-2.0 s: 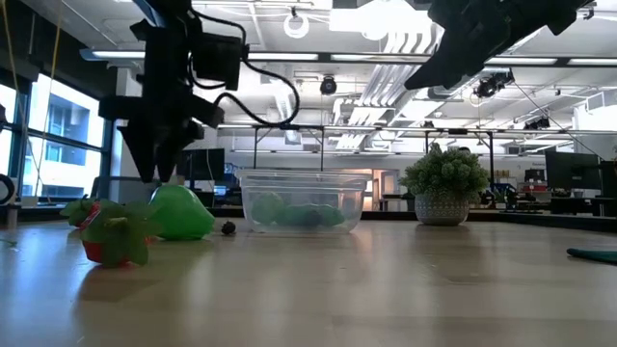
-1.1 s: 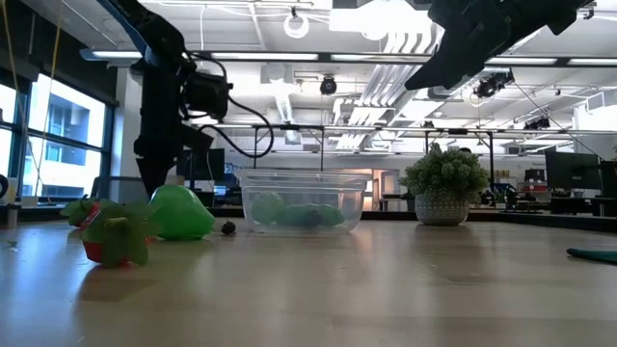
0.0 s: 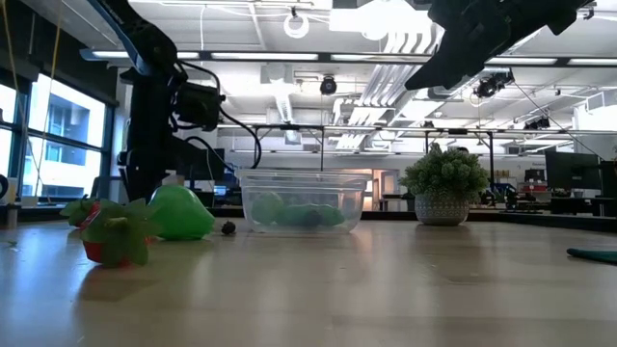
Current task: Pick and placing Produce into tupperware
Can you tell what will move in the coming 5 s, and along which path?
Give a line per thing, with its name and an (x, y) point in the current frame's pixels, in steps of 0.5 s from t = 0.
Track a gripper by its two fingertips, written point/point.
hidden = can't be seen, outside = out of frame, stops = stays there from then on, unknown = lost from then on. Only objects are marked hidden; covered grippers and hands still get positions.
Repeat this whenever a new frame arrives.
robot's left gripper: (139, 209)/(144, 213) (136, 212)/(141, 217) (143, 213)/(146, 216) (136, 219)/(139, 221) (132, 219)/(135, 222) (125, 220)/(127, 222) (126, 220)/(128, 222) (129, 220)/(131, 222) (130, 220)/(131, 222) (141, 205)/(143, 207) (207, 137)/(207, 139)

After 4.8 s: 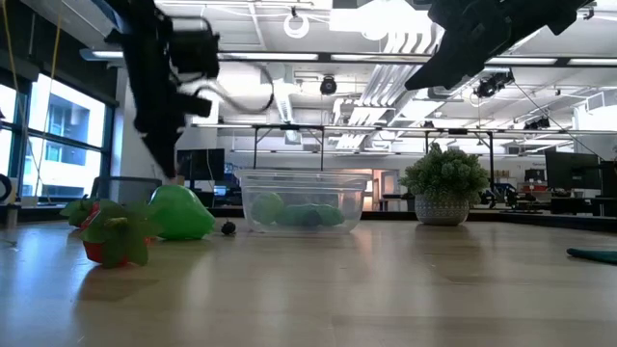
small red berry: (172, 170) (241, 99) (264, 122) (276, 168) (281, 189) (281, 191) (278, 205) (274, 218) stops
robot's left gripper: (175, 170)/(176, 172) (252, 93)/(250, 94) (281, 137)/(278, 139) (296, 181)/(291, 183) (289, 192)/(284, 194) (289, 192)/(283, 194) (292, 191)/(283, 195) (275, 142)/(265, 144) (228, 107)/(217, 106) (209, 129)/(196, 129) (178, 157)/(153, 154)

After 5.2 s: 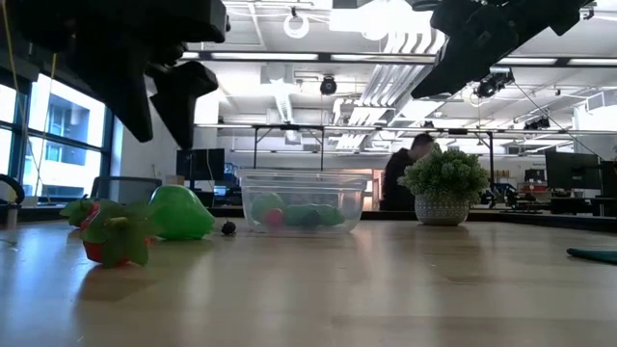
green pear: (180, 214) (180, 214) (181, 214) (182, 214) (182, 214) (183, 214) (184, 214) (184, 214) (195, 168) (219, 98) (266, 58)
robot's left gripper: (195, 155)/(161, 152) (201, 192)/(168, 195) (206, 215)/(174, 219) (205, 225)/(171, 231) (207, 231)/(173, 241) (203, 231)/(176, 240) (200, 231)/(177, 239) (200, 231)/(177, 239) (192, 219)/(163, 227) (238, 98)/(219, 103) (276, 37)/(266, 40)

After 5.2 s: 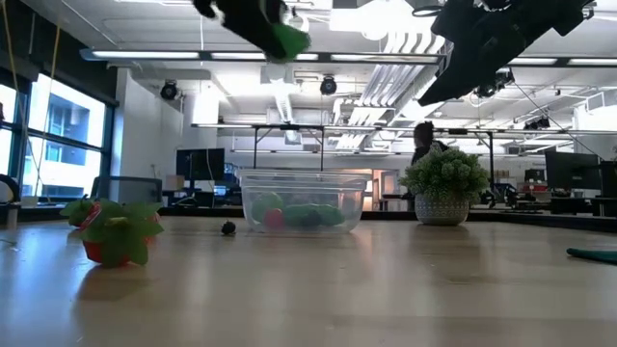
small red berry: (274, 218) (274, 218) (274, 218) (274, 218) (274, 218) (274, 218) (261, 217) stops
green pear: (284, 42) (307, 139) (296, 163) (291, 181) (292, 187) (296, 191) (292, 206) stops
robot's left gripper: (296, 63)/(287, 64) (311, 154)/(302, 157) (302, 187)/(291, 190) (297, 192)/(286, 195) (297, 192)/(287, 195) (300, 185)/(288, 189) (300, 142)/(286, 144) (270, 89)/(256, 87) (214, 115)/(212, 117) (167, 145)/(170, 144) (154, 184)/(157, 185)

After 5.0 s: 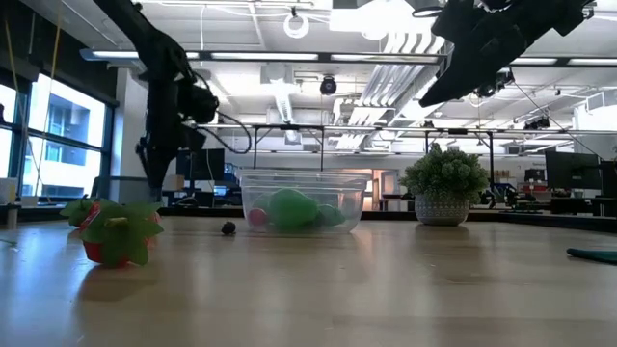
robot's left gripper: (154, 184)/(157, 185) (149, 188)/(153, 190) (137, 194)/(142, 198) (133, 190)/(141, 196) (150, 197)/(161, 200) (168, 200)/(179, 202) (157, 198)/(173, 201) (133, 193)/(152, 198) (126, 203)/(145, 206) (132, 203)/(150, 206) (127, 188)/(142, 191)

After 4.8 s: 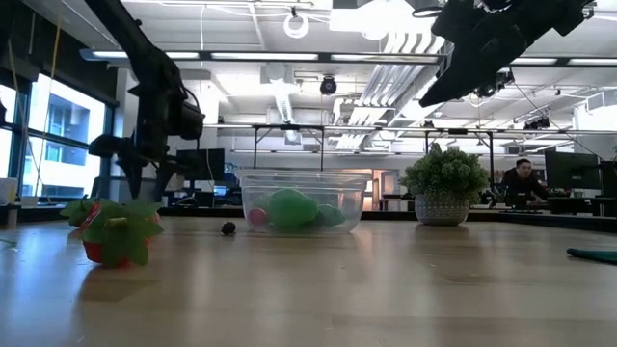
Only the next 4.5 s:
robot's left gripper: (136, 194)/(154, 196) (129, 189)/(140, 192) (136, 197)/(146, 198) (139, 207)/(149, 207) (162, 200)/(176, 199) (163, 190)/(180, 189) (188, 176)/(198, 175) (181, 178)/(179, 178) (154, 183)/(154, 184) (152, 186)/(152, 187)

